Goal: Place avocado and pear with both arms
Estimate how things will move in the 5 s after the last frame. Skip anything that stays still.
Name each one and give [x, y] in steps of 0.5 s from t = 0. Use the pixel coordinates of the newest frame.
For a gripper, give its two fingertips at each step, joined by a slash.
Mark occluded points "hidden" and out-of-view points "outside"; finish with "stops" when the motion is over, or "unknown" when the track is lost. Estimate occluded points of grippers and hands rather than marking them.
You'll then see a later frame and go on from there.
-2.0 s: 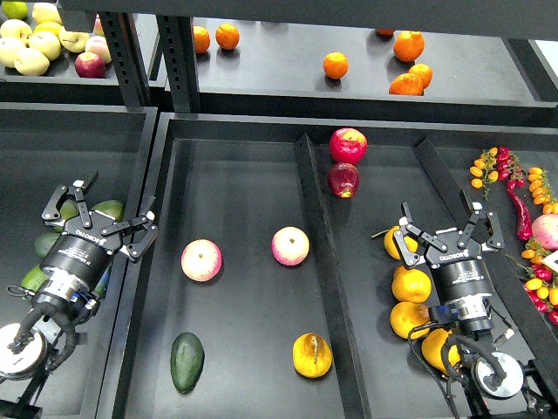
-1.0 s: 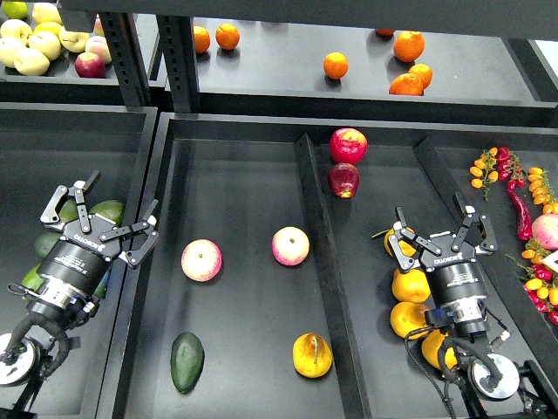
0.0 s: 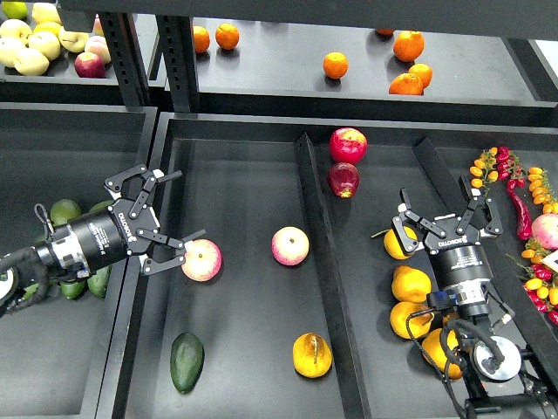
dark green avocado: [187, 362] [187, 362] [187, 362] [187, 362] [187, 362] [187, 362] [187, 362] [187, 362] [187, 362] [194, 361] [198, 358]
robot's left gripper: [182, 176]/[208, 227] [194, 235]/[179, 287] [238, 325]/[201, 360] [229, 346]/[187, 371] [211, 336]/[169, 358] [202, 327]/[161, 349] [204, 329]/[162, 351] [203, 332]/[161, 353] [207, 337]/[165, 356] [201, 340]/[175, 351] [195, 344]/[184, 349]
robot's right gripper: [458, 188]/[405, 199] [461, 180]/[409, 189] [501, 165]/[445, 173] [505, 170]/[450, 176] [497, 174]/[443, 181] [496, 172]/[442, 179] [495, 170]/[441, 176] stops

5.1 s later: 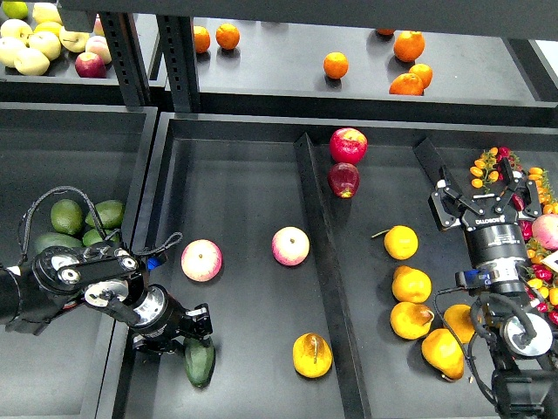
dark green avocado: [199, 358] [199, 332] [172, 266] [89, 245] [58, 272] [66, 286] [61, 308] [57, 330] [56, 334] stops
robot's left gripper: [195, 342]/[186, 346] [202, 316]/[193, 319] [145, 233]/[136, 239] [66, 244]/[56, 252] [48, 262]/[36, 271] [68, 263]/[46, 279] [68, 253]/[26, 284] [64, 240]/[23, 271] [74, 236]/[35, 268] [82, 236]/[45, 269] [87, 236]/[50, 269]
robot's right gripper: [498, 169]/[444, 174] [498, 170]/[443, 176] [498, 169]/[444, 175] [500, 167]/[445, 174] [500, 168]/[445, 174] [499, 168]/[445, 174] [498, 167]/[444, 173] [488, 170]/[437, 189] [390, 209]/[375, 258] [343, 296]/[366, 339] [320, 289]/[350, 322]

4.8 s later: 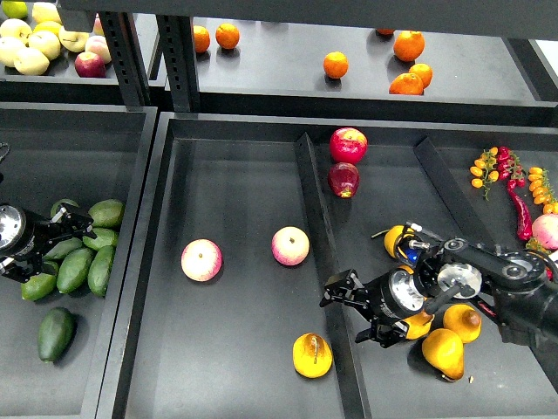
robot's left gripper: [84, 235]/[47, 268] [88, 238]/[52, 271] [92, 237]/[55, 271] [94, 238]/[57, 271] [94, 240]/[57, 274] [94, 240]/[57, 274] [95, 241]/[58, 274] [86, 243]/[48, 277] [82, 246]/[45, 280] [83, 248]/[46, 282] [84, 254]/[47, 289]
robot's right gripper: [333, 295]/[363, 329] [299, 295]/[330, 328] [291, 313]/[323, 344] [297, 318]/[330, 348] [299, 311]/[332, 340] [307, 302]/[340, 332] [309, 292]/[342, 321] [318, 295]/[350, 325] [312, 296]/[341, 331] [338, 250]/[367, 285] [281, 257]/[317, 284]

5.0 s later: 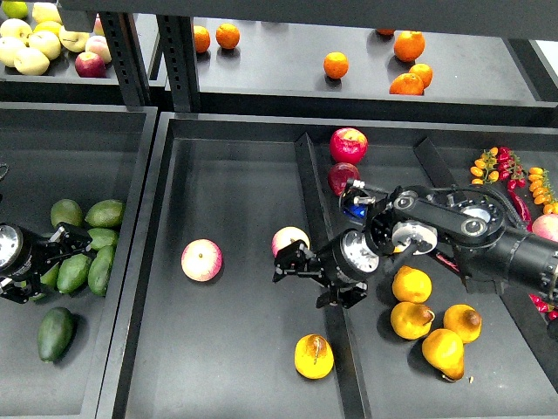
yellow pear: [314, 356] [314, 356] [314, 356] [314, 356] [314, 356] [314, 356] [314, 356] [315, 356] [320, 359] [316, 357] [294, 321]
robot's left gripper: [84, 255]/[47, 289] [90, 259]/[55, 294] [94, 258]/[60, 295] [96, 258]/[62, 294] [96, 259]/[63, 295] [97, 261]/[63, 298] [98, 263]/[64, 299] [98, 265]/[64, 302] [102, 266]/[69, 303] stops
robot's right gripper: [281, 255]/[318, 283] [285, 311]/[327, 330] [294, 318]/[336, 335] [305, 339]/[347, 355] [304, 335]/[346, 352] [300, 334]/[338, 350] [303, 336]/[340, 353] [310, 332]/[343, 348] [315, 341]/[336, 351] [320, 347]/[322, 347] [300, 312]/[301, 312]

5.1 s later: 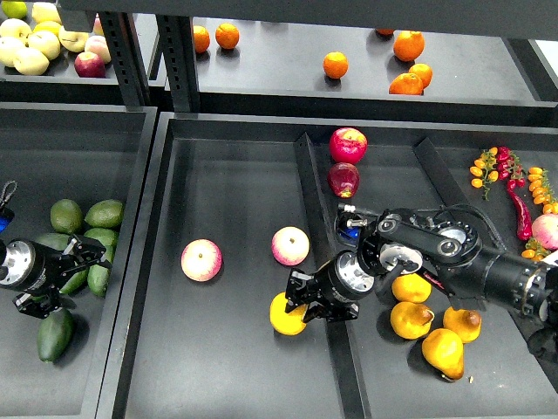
yellow pear: [289, 312] [337, 280] [389, 308] [387, 333] [382, 340] stops
robot's left gripper: [102, 266]/[69, 303] [100, 265]/[67, 302] [104, 265]/[71, 302] [104, 265]/[72, 302] [101, 265]/[68, 302] [104, 259]/[72, 297] [104, 228]/[81, 271] [137, 188]/[135, 236] [153, 193]/[163, 240] [199, 174]/[222, 220] [208, 189]/[234, 234]
robot's right gripper: [298, 302]/[299, 302] [360, 264]/[361, 265] [401, 302]/[403, 303] [388, 332]/[393, 335] [372, 328]/[405, 350] [364, 299]/[401, 327] [356, 236]/[385, 270] [365, 194]/[377, 237] [338, 196]/[328, 240] [307, 186]/[282, 228] [362, 162]/[324, 192]

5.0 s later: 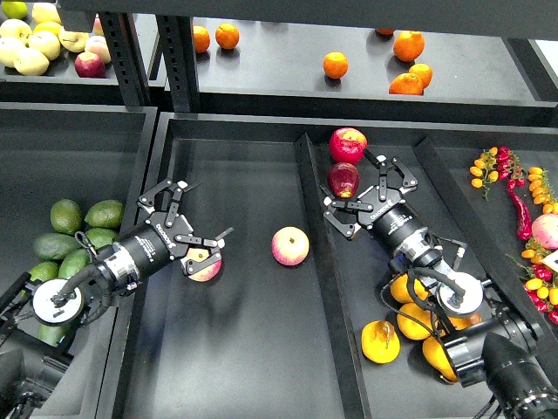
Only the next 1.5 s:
robot's left gripper: [206, 189]/[233, 233] [149, 180]/[188, 214] [106, 194]/[154, 219] [101, 229]/[150, 252]
robot's right gripper: [363, 161]/[325, 191] [381, 172]/[339, 197] [396, 196]/[351, 217] [395, 227]/[349, 248]

